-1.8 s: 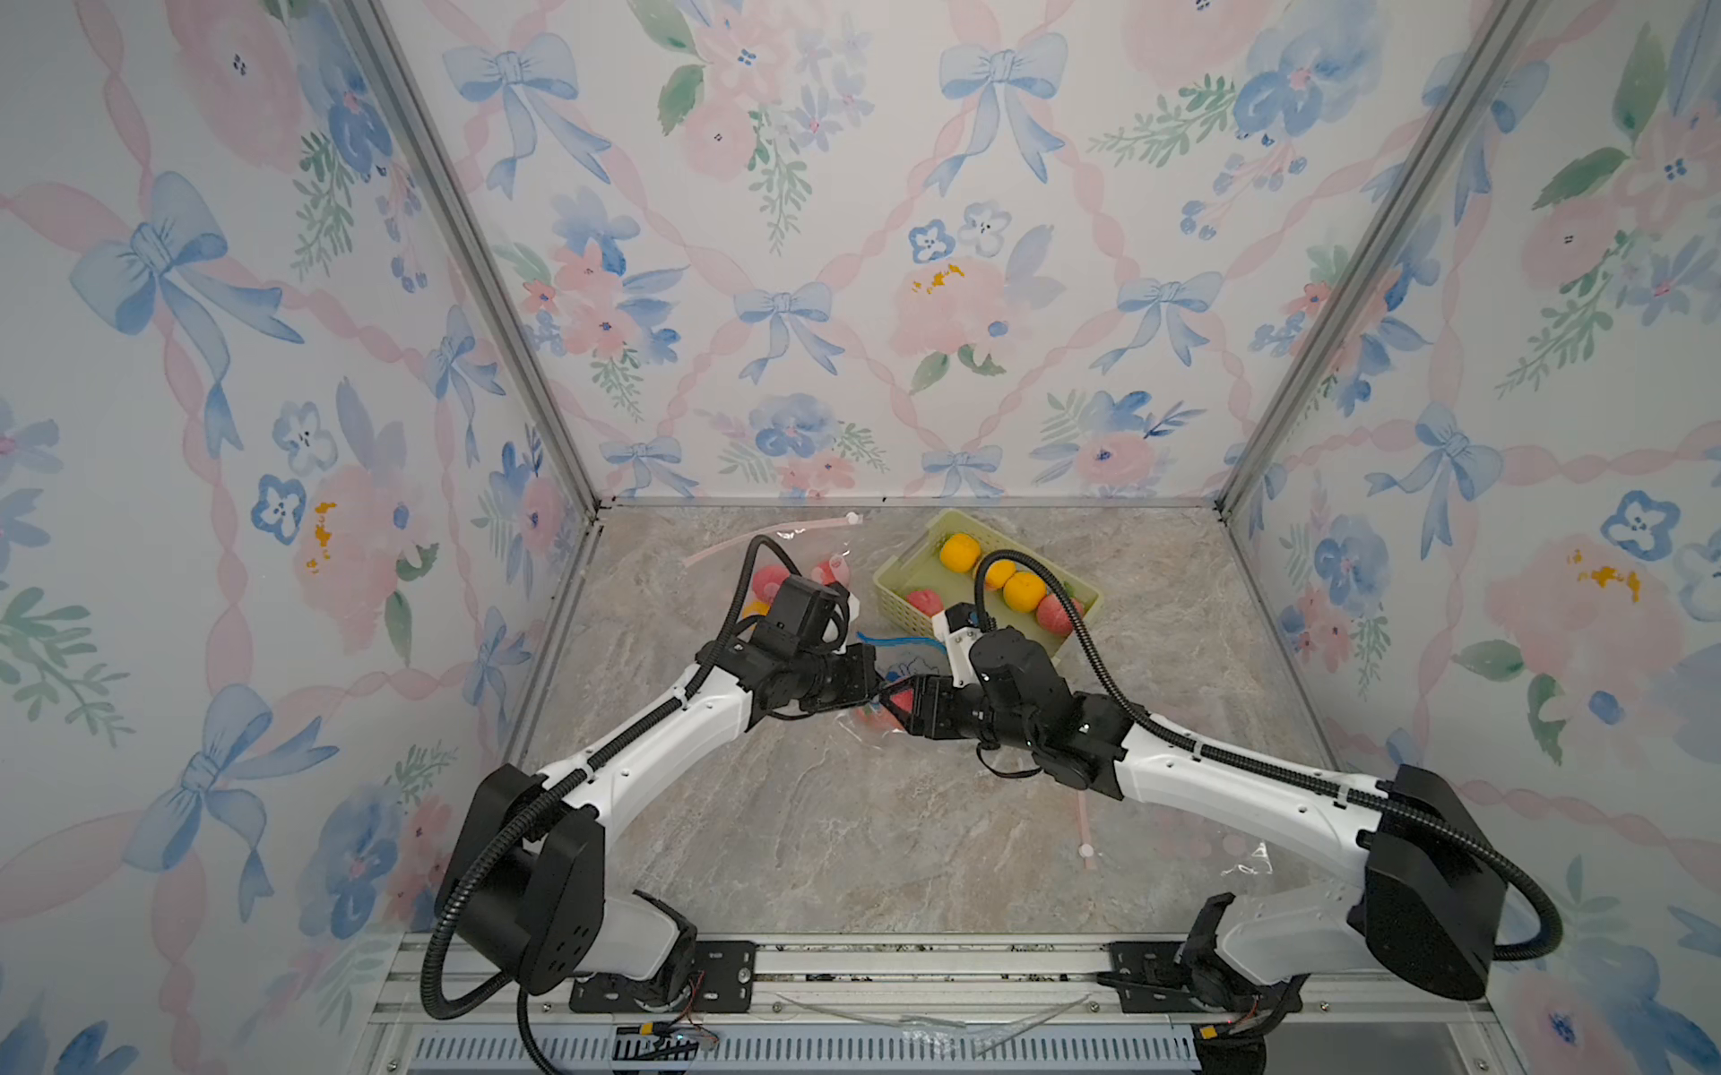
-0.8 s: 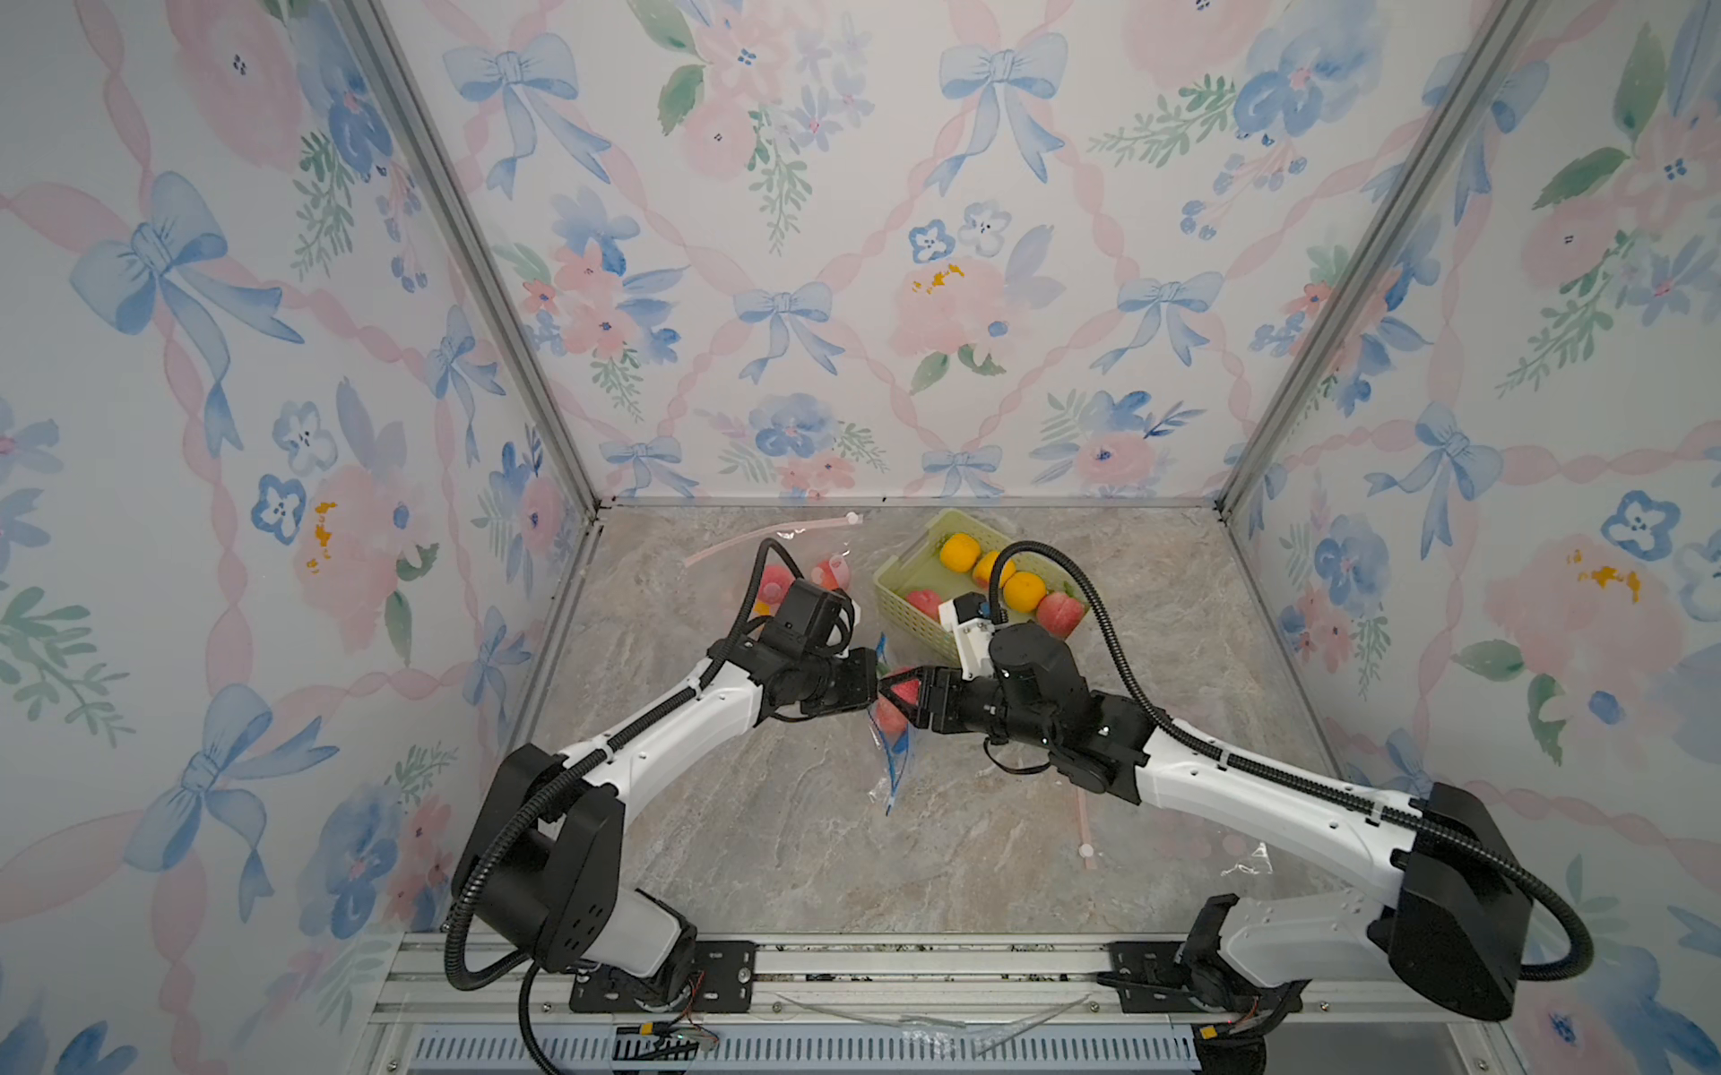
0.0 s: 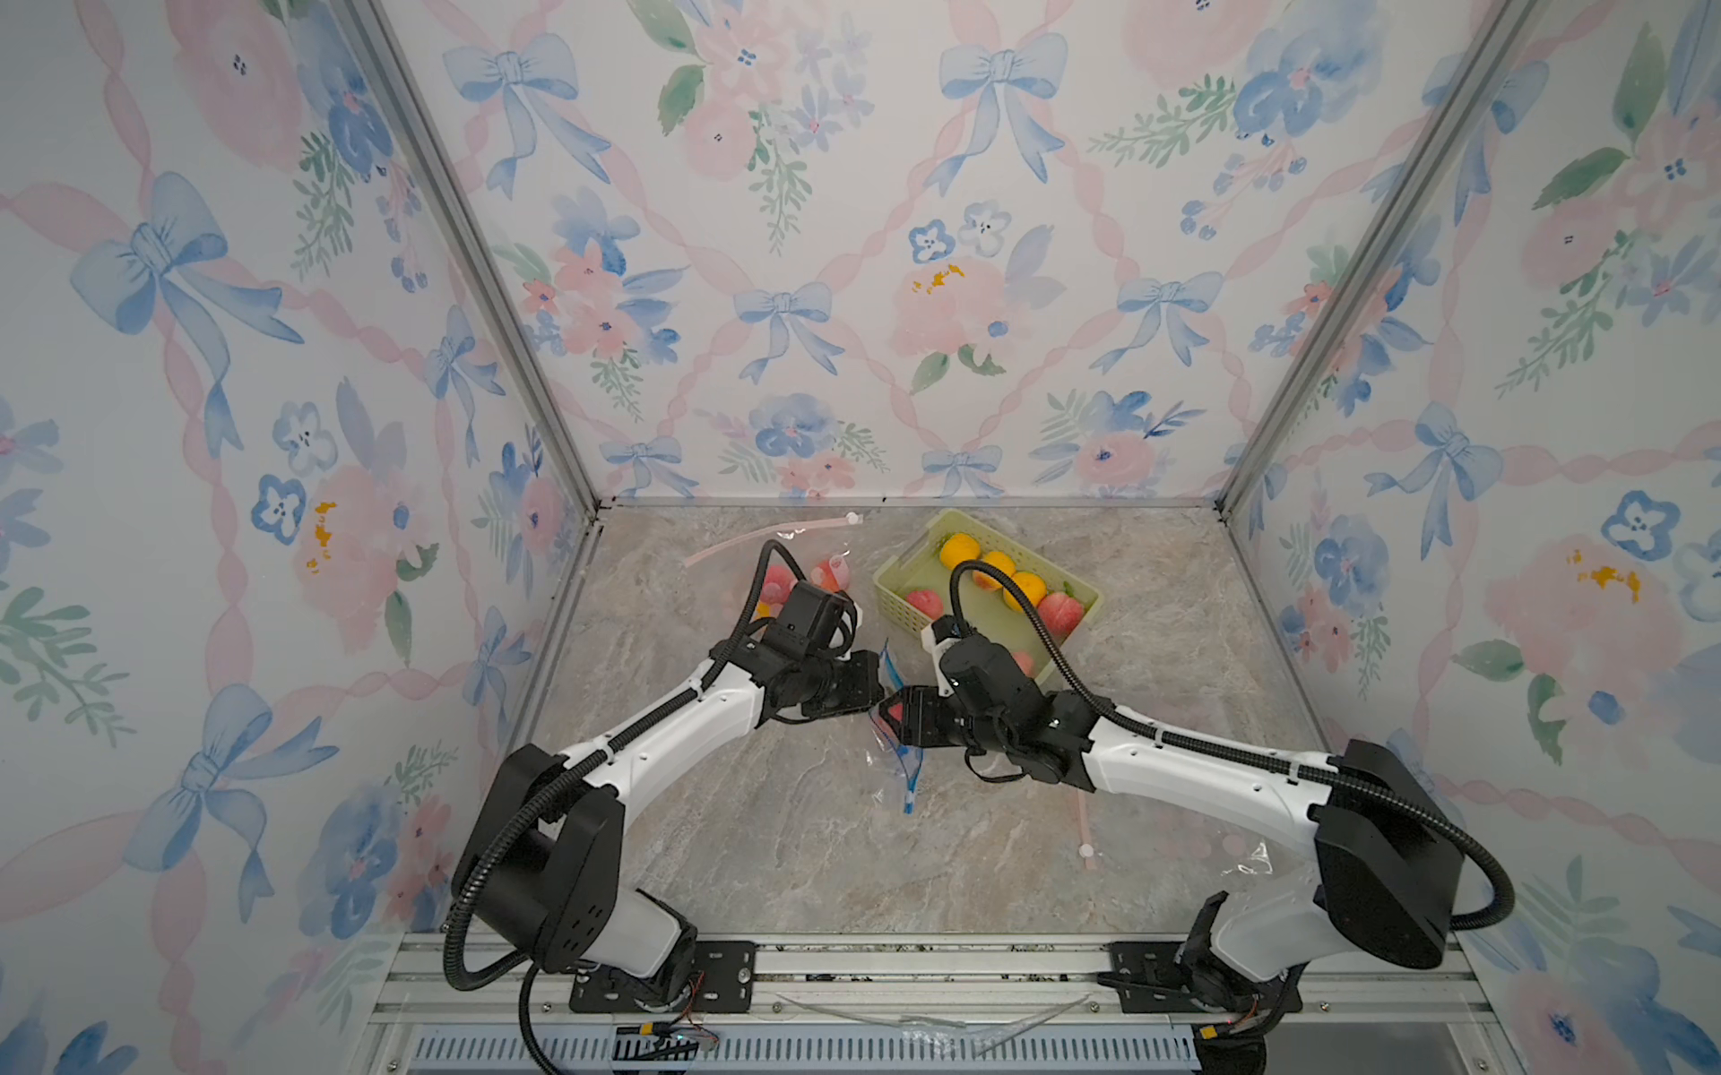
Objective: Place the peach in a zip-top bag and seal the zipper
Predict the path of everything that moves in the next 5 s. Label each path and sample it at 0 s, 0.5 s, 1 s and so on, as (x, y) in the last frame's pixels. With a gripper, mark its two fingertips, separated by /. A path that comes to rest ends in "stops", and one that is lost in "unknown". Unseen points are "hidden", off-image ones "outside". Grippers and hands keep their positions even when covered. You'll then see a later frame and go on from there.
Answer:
pink peach: (895, 715) (893, 723) hidden hidden (901, 703) (931, 719) (921, 714) (932, 707) (941, 704) (930, 718) (913, 738)
robot's right gripper: (881, 710)/(914, 710) (880, 726)/(918, 717) (866, 736)/(903, 724) (887, 723)/(926, 716) (939, 679)/(977, 679) (898, 714)/(919, 716) (885, 711)/(905, 717) (906, 702)/(925, 714) (925, 686)/(943, 700) (904, 722)/(932, 729) (895, 737)/(928, 739)

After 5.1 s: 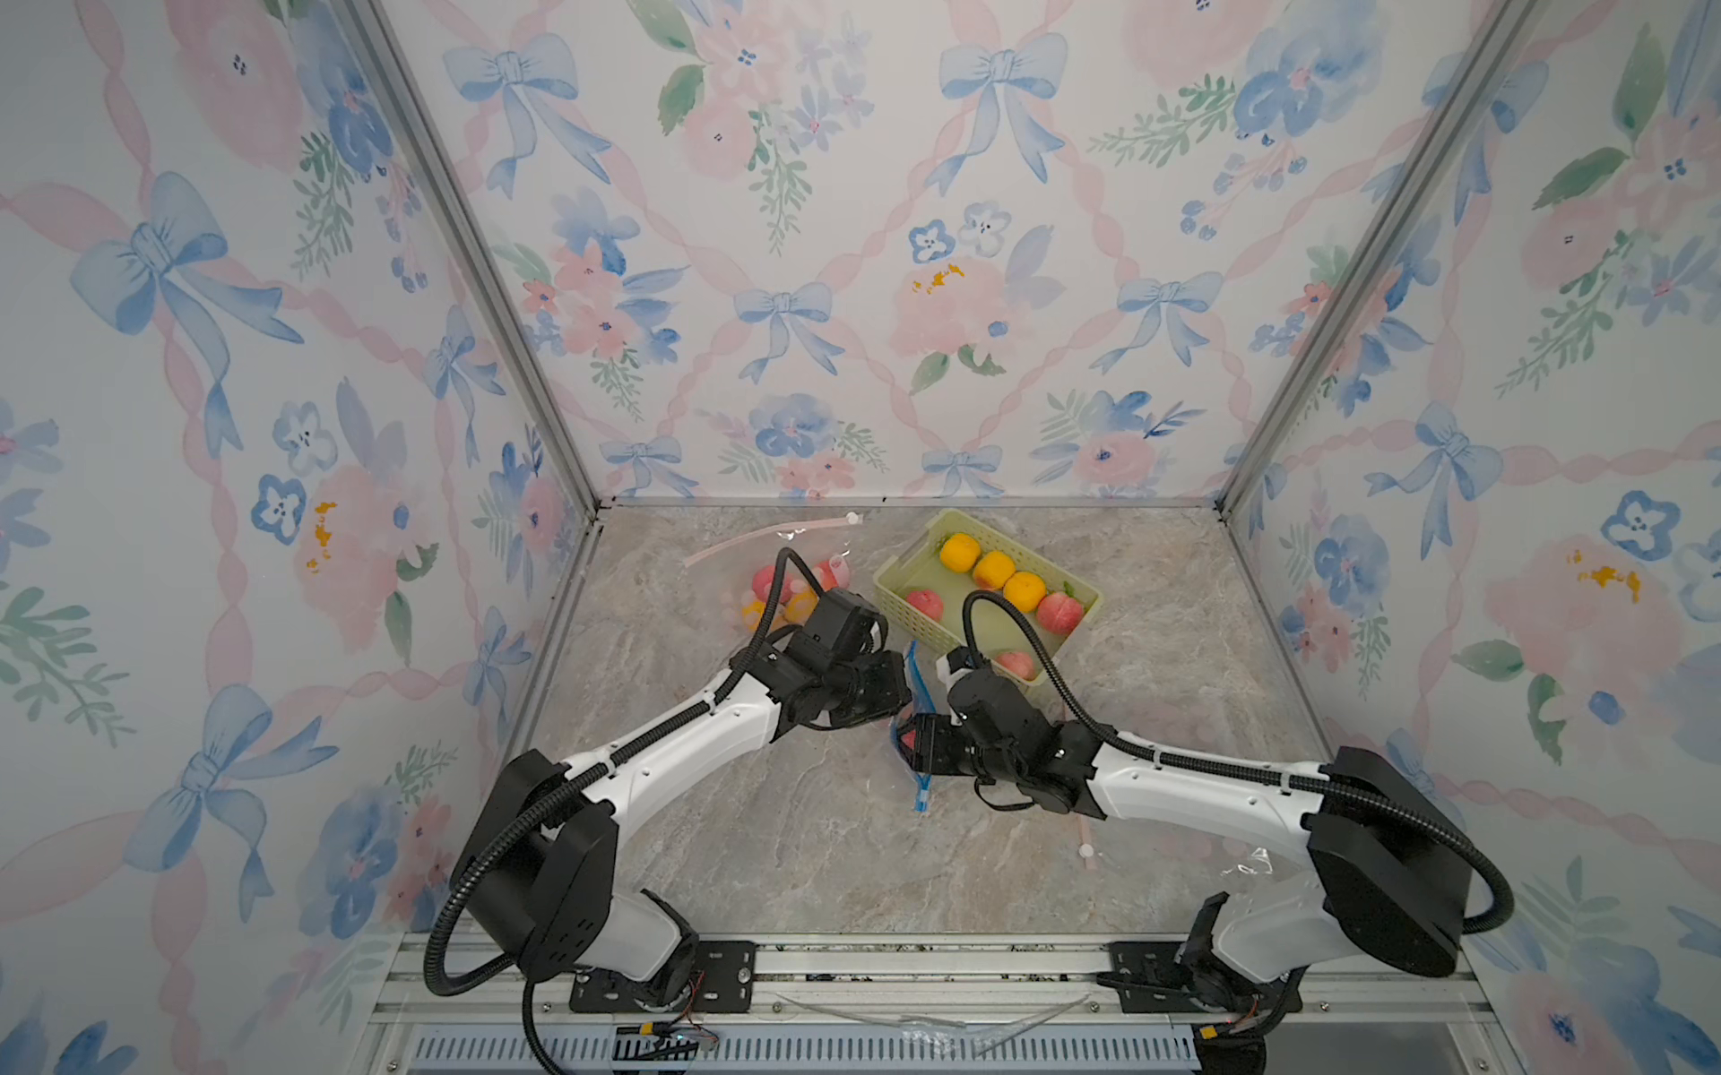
clear zip-top bag with blue zipper: (914, 723) (909, 720) (912, 720) (914, 722) (914, 707) (879, 691) (885, 704) (893, 712) (893, 718) (920, 724) (920, 727)
pink peach: (912, 739) (901, 728) (914, 731) (914, 733) (914, 715) (879, 677) (879, 693) (887, 707) (893, 712) (920, 720) (920, 720)
pink peach: hidden hidden (909, 742) (909, 744) (909, 734) (863, 704) (866, 726) (882, 744) (882, 752) (920, 763) (920, 762)
robot's left gripper: (909, 697)/(909, 697) (899, 691)/(900, 691) (899, 687)/(900, 687) (900, 690)/(901, 689) (882, 684)/(883, 683) (887, 649)/(887, 648) (881, 671)/(881, 671) (869, 680)/(870, 680) (869, 686)/(871, 685) (874, 699)/(897, 696) (882, 685)/(889, 684)
robot's right gripper: (894, 738)/(927, 740) (884, 728)/(932, 726) (934, 702)/(963, 706) (930, 722)/(945, 725) (921, 688)/(922, 688) (938, 704)/(939, 704) stops

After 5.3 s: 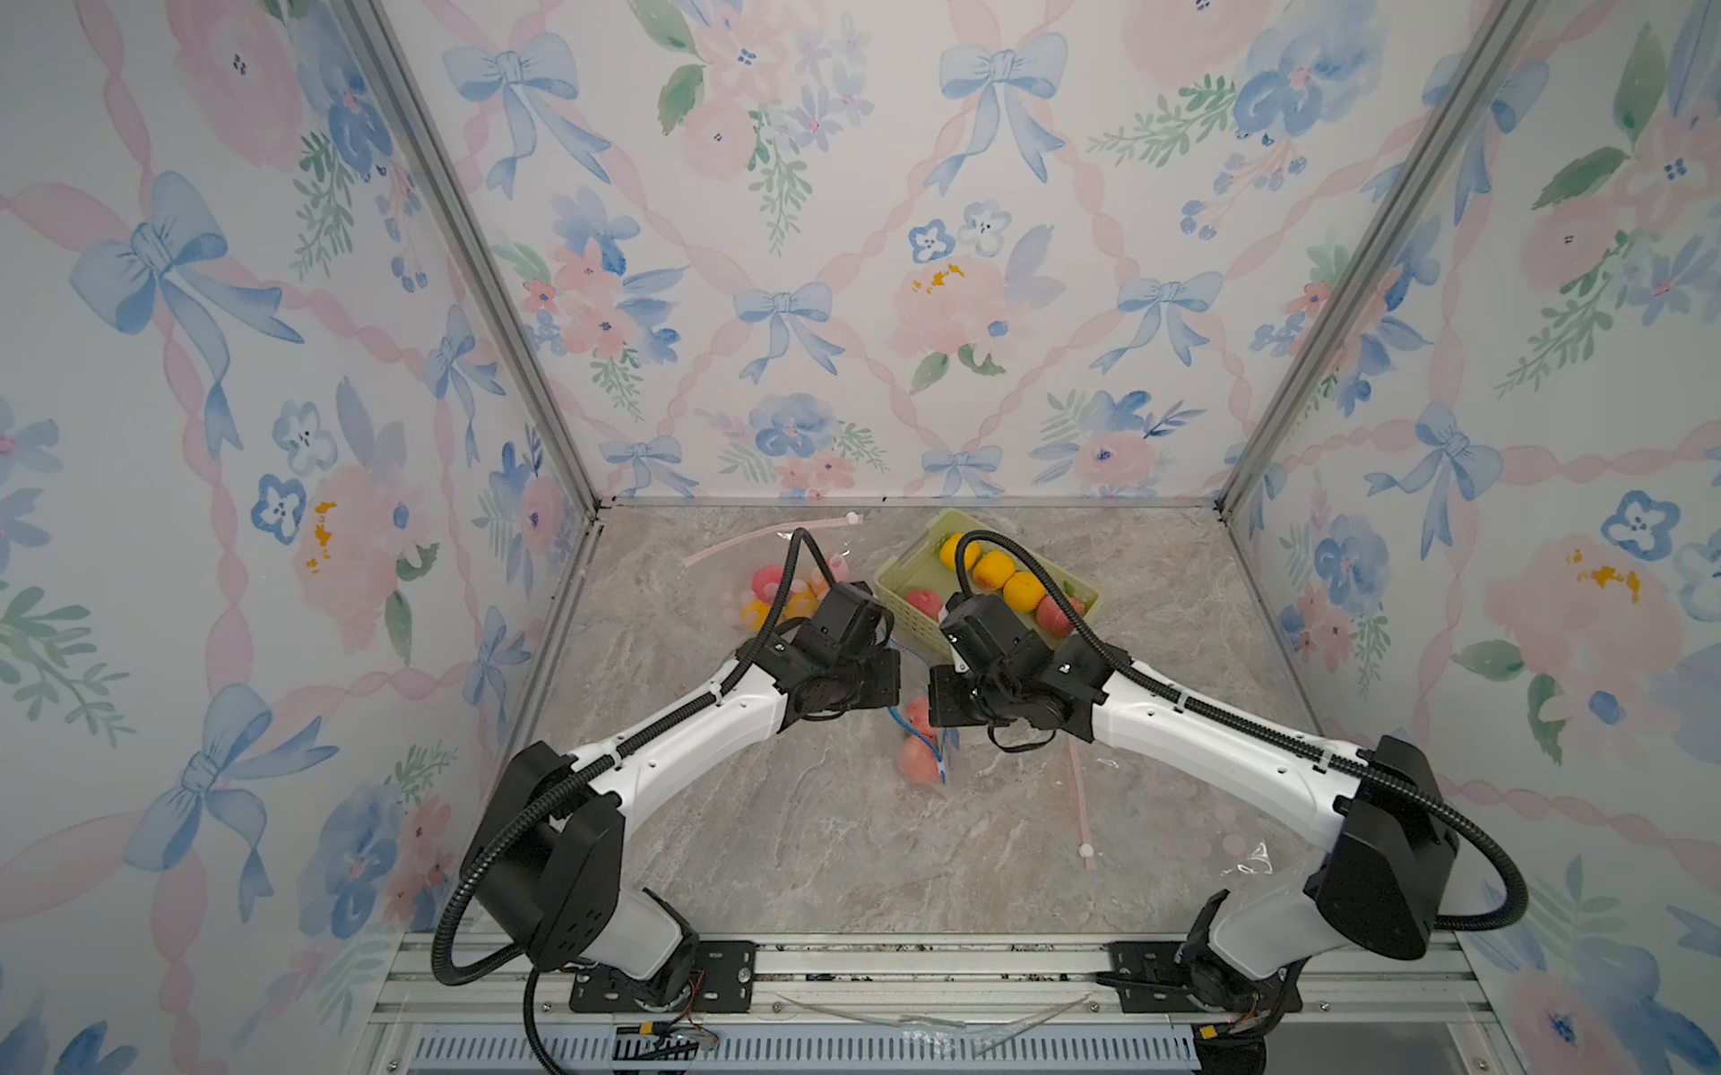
yellow-orange fruit: (995, 570) (995, 570) (995, 570) (995, 570) (995, 570) (995, 570) (996, 573) (973, 611) (926, 667) (913, 702) hidden
robot's right gripper: (931, 700)/(933, 700) (995, 691)/(996, 690) (954, 687)/(977, 684) (1015, 599)/(1056, 600) (1006, 590)/(1051, 585) (998, 592)/(1041, 583) (1000, 599)/(1033, 591) (974, 598)/(1011, 590) (894, 681)/(929, 670) (898, 709)/(934, 700) (903, 711)/(941, 703)

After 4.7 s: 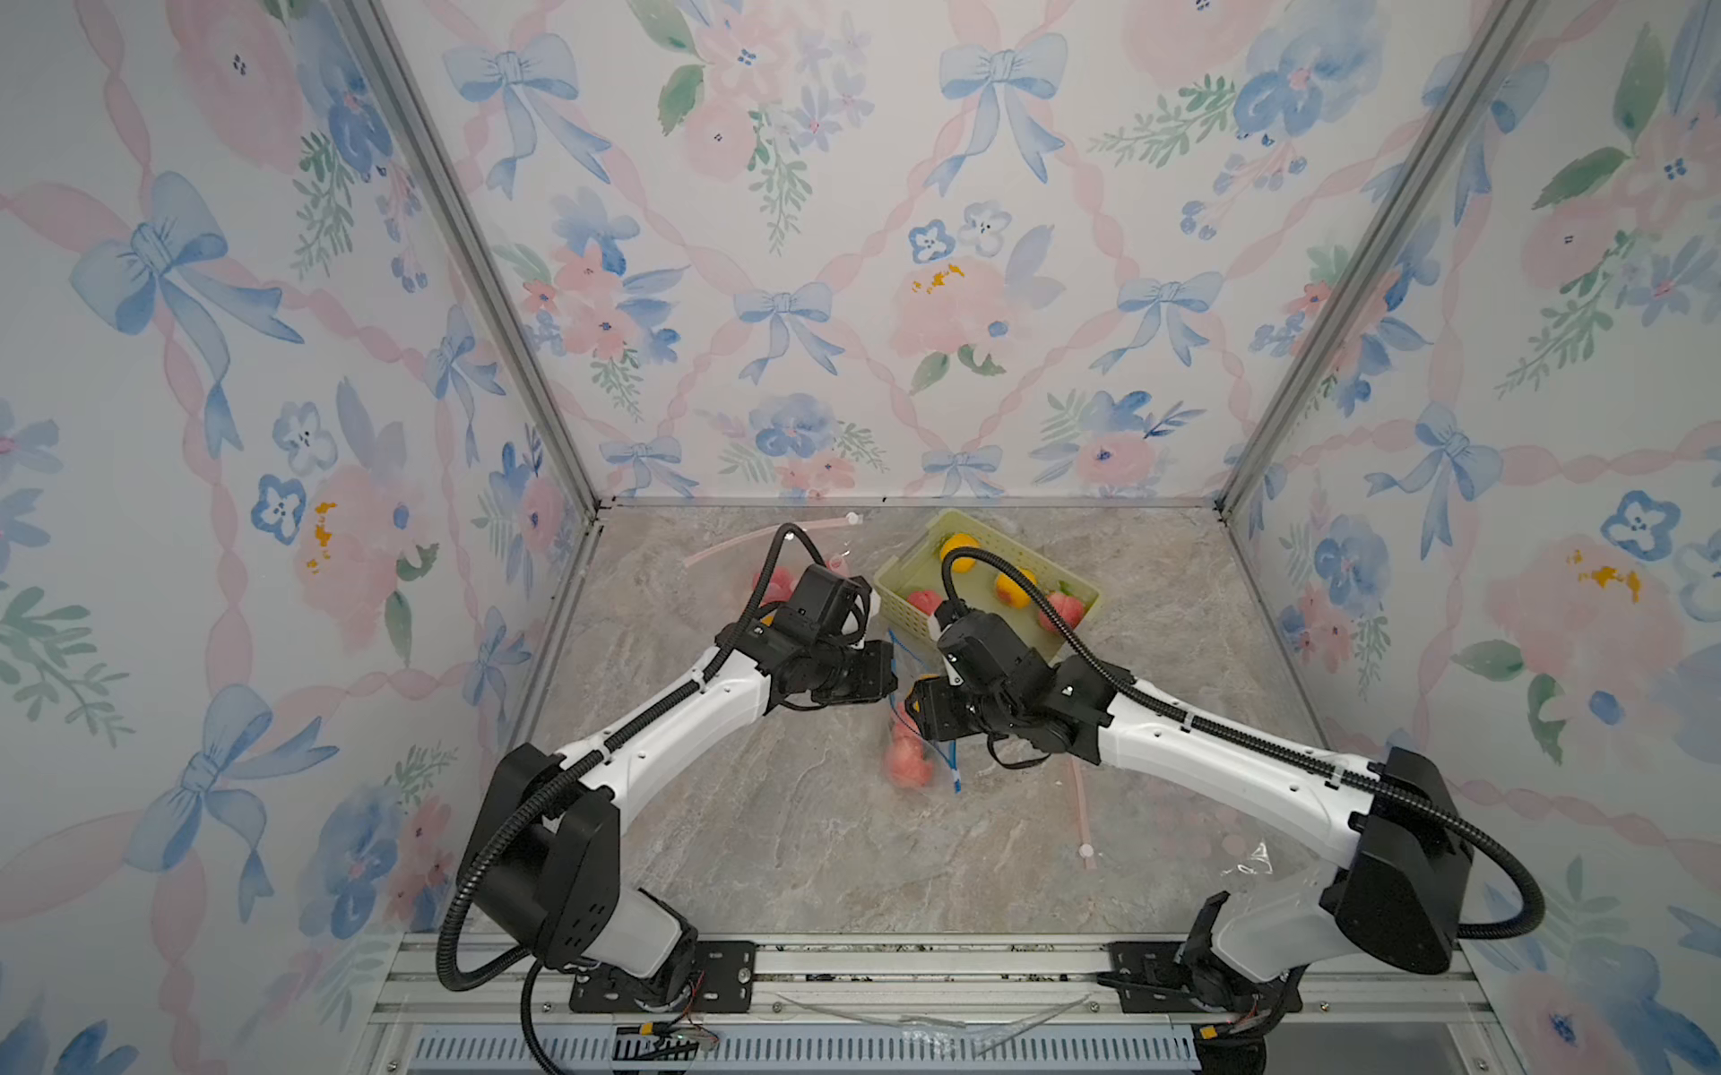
pink peach: hidden (1014, 664) hidden (1014, 664) (1014, 664) (1024, 672) (1027, 673) (1012, 638) (977, 629) (930, 667) (912, 680)
robot's right gripper: (909, 705)/(947, 698) (899, 717)/(944, 705) (909, 694)/(959, 682) (984, 604)/(1030, 606) (997, 654)/(1038, 653) (999, 663)/(1041, 658) (1008, 668)/(1033, 663) (990, 629)/(1016, 626) (952, 612)/(977, 610) (897, 670)/(921, 668) (904, 666)/(930, 666)

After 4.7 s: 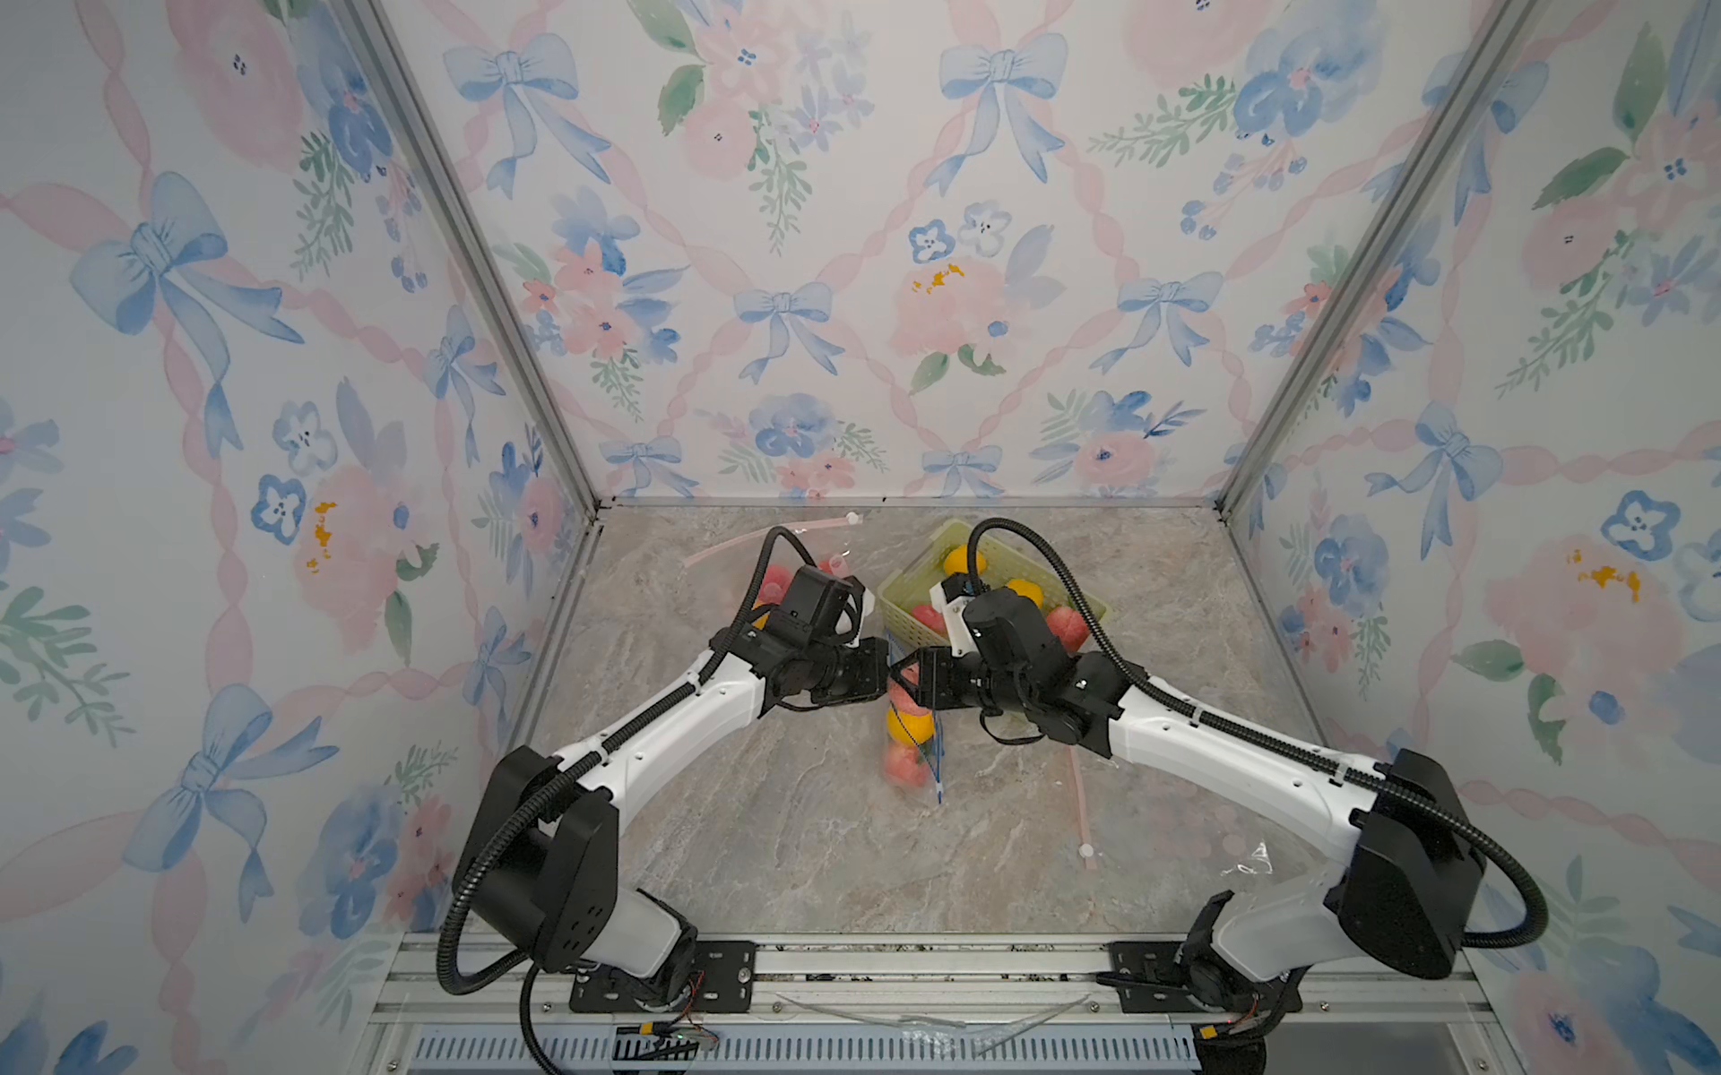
pink peach: (906, 766) (915, 764) (922, 763) (924, 762) (926, 761) (930, 761) (949, 758) (945, 758) (928, 752) (937, 767) (923, 757)
robot's right gripper: (892, 673)/(917, 672) (907, 665)/(934, 665) (888, 661)/(924, 660) (886, 656)/(932, 653) (947, 696)/(976, 697) (954, 719)/(955, 719) (950, 700)/(950, 700) (947, 703)/(947, 703) (953, 705)/(953, 705) (965, 696)/(966, 696) (945, 693)/(948, 693)

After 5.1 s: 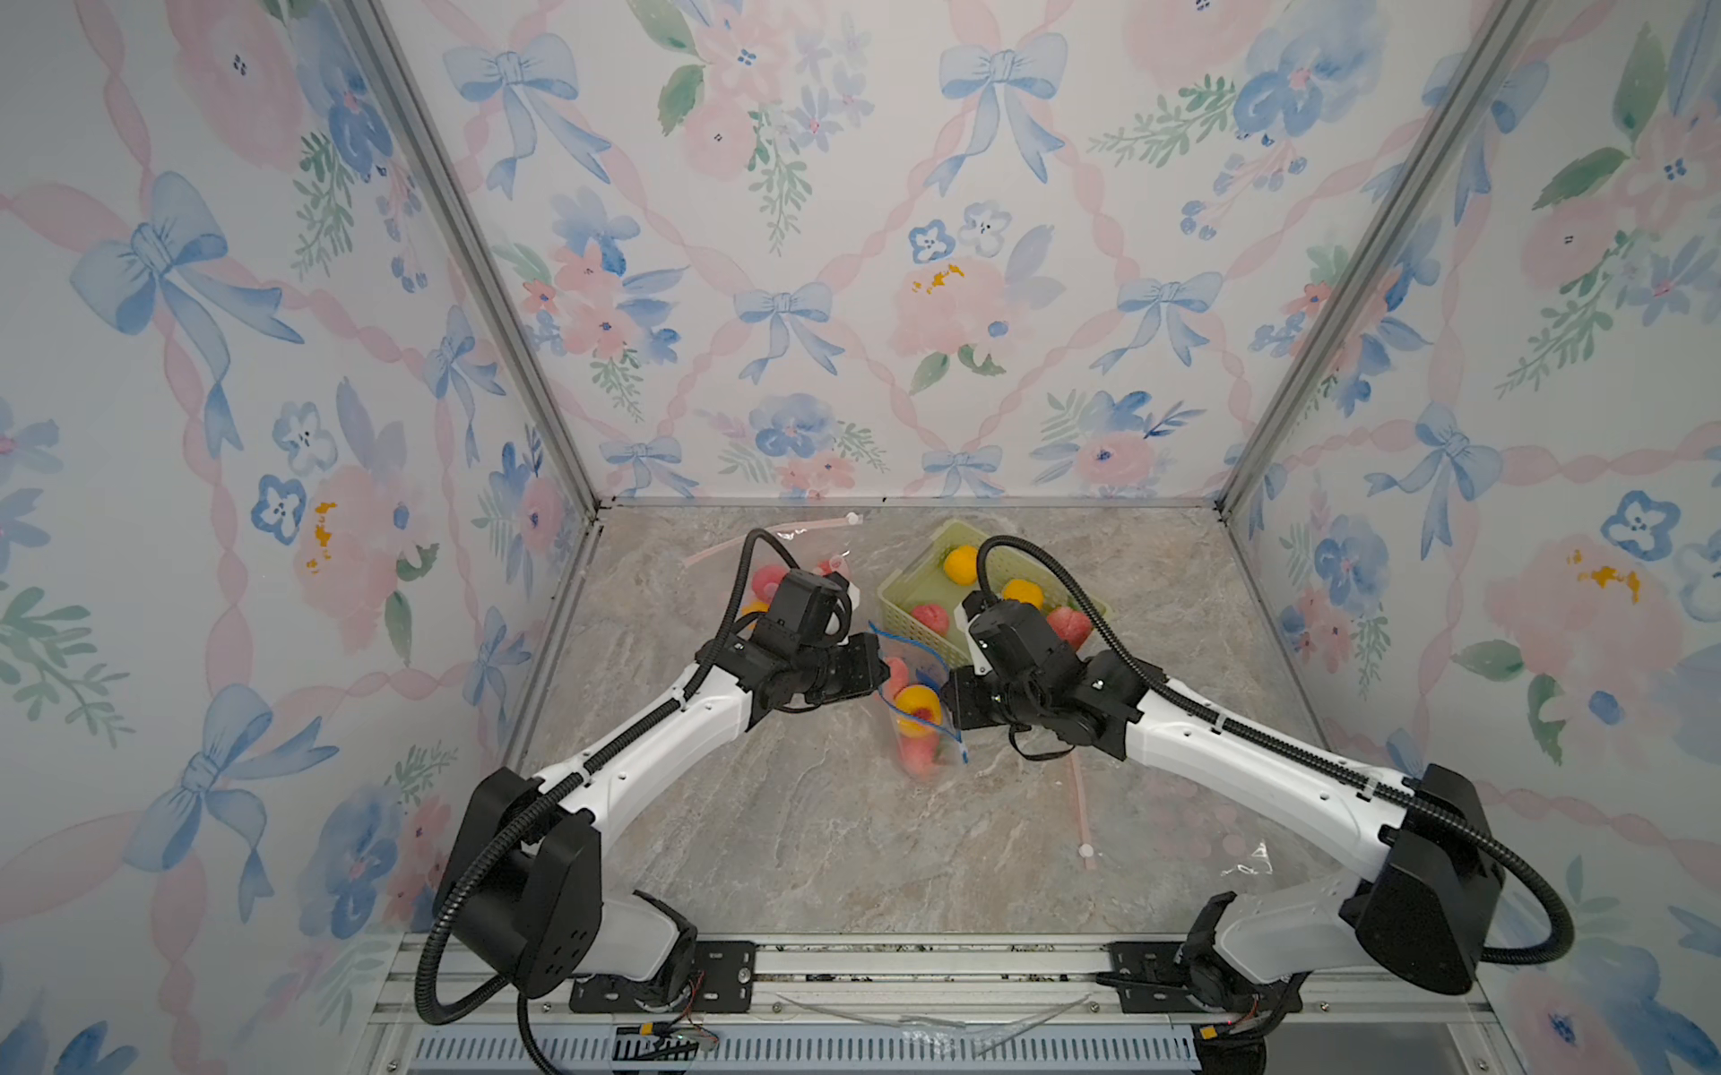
clear zip-top bag with blue zipper: (917, 707) (923, 708) (929, 709) (936, 702) (941, 689) (941, 688) (941, 688) (918, 705) (925, 725) (947, 740) (950, 740)
yellow-orange fruit: (917, 709) (920, 709) (923, 709) (928, 703) (933, 692) (933, 692) (935, 692) (911, 707) (931, 714) (958, 723) (963, 726)
pink peach: (895, 675) (907, 674) (918, 672) (933, 666) (944, 657) (944, 658) (942, 658) (927, 702) (948, 732) (976, 748) (980, 748)
robot's left gripper: (888, 674)/(888, 674) (893, 668)/(894, 668) (889, 664)/(905, 662) (869, 731)/(900, 755) (906, 745)/(941, 785) (916, 732)/(940, 754) (923, 734)/(924, 735) (897, 704)/(898, 705) (913, 690)/(913, 691) (925, 707)/(925, 708) (927, 708)/(927, 709)
robot's right gripper: (940, 695)/(950, 694) (939, 698)/(970, 692) (938, 693)/(939, 693) (949, 679)/(950, 679) (953, 673)/(954, 674) (952, 676)/(953, 676) (952, 676)/(953, 676) (927, 634)/(958, 635) (942, 686)/(962, 650) (923, 703)/(931, 671) (916, 708)/(921, 685)

